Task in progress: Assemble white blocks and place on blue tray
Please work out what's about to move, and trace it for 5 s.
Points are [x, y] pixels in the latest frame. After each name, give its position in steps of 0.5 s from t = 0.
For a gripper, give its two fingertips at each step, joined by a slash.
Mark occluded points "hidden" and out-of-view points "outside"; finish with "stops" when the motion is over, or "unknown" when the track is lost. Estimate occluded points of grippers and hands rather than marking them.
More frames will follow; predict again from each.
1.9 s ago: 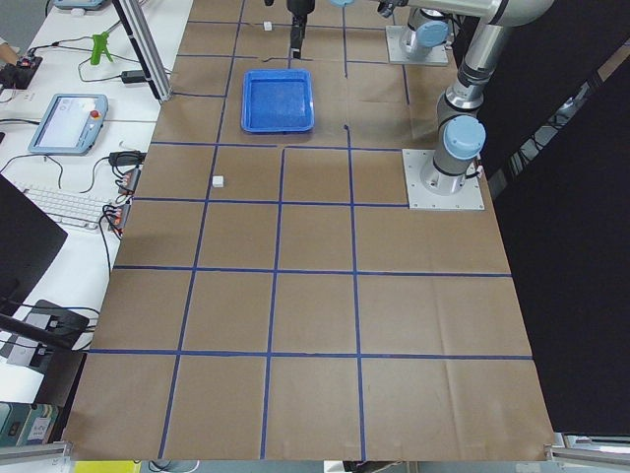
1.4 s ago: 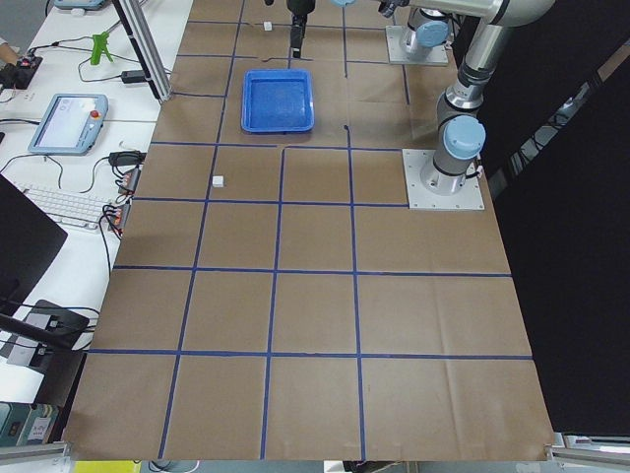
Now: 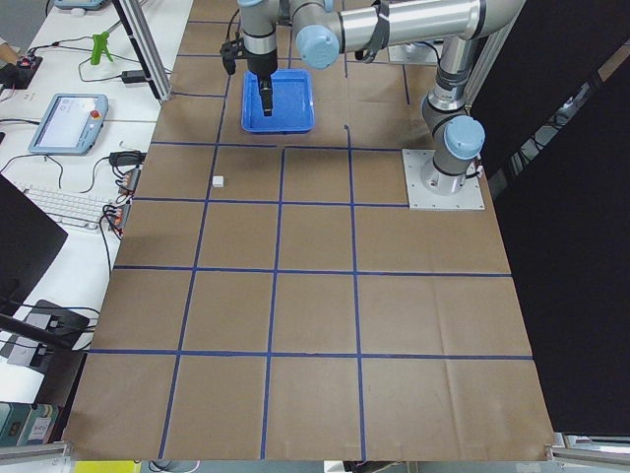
white block: [218, 181] [218, 181] [218, 181] [218, 181] [221, 164] [225, 144] [232, 125] [261, 109] [282, 99] [284, 101] [286, 102]
white block: hidden hidden hidden [268, 26] [267, 26] [265, 26] [264, 25] [266, 13] [270, 7] [278, 12] hidden
left gripper: [268, 115]/[268, 104] [250, 139]/[251, 128] [233, 163]/[235, 152] [216, 186]/[219, 176] [218, 171]/[221, 162] [222, 149]/[226, 142] [229, 129]/[234, 122] [260, 112]/[263, 106] [280, 102]/[283, 96] [283, 103]/[286, 98] [279, 98]/[289, 93]
right gripper: outside outside outside [252, 22]/[276, 22] [254, 23]/[274, 23] [257, 24]/[272, 24] [259, 24]/[270, 24] [261, 12]/[272, 12] [265, 6]/[276, 6] [273, 11]/[284, 11] outside

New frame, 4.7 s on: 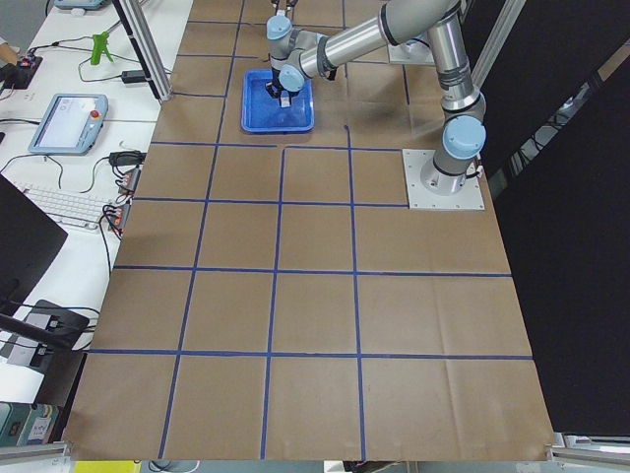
white block: [282, 14] hidden hidden hidden hidden [275, 48] [278, 75] [282, 90] [285, 96] stops
left gripper: [283, 103]/[287, 99] [276, 94]/[291, 90] [269, 85]/[294, 81] [277, 79]/[301, 71] [286, 74]/[308, 62] [292, 71]/[308, 58] [296, 69]/[300, 60] stops
right gripper: [277, 13]/[287, 13] outside outside outside outside [270, 47]/[281, 47] [273, 74]/[284, 74] [277, 89]/[288, 89] [280, 94]/[291, 94] stops

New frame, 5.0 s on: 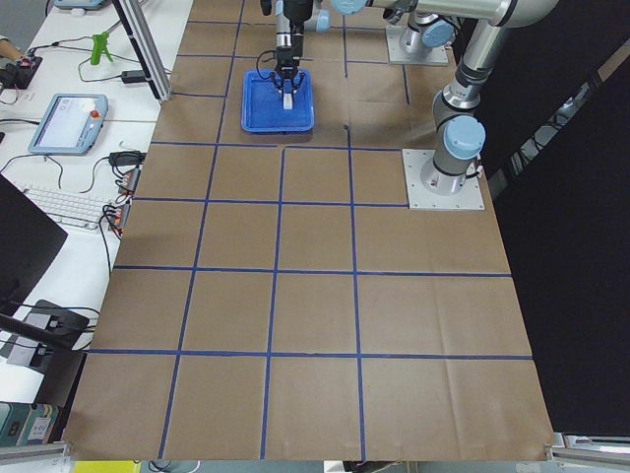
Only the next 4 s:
right gripper: [282, 97]/[293, 97] [282, 97]/[293, 97] [282, 97]/[293, 97] [282, 97]/[293, 97] [280, 97]/[295, 97] [275, 75]/[293, 75] [270, 49]/[291, 49] outside outside

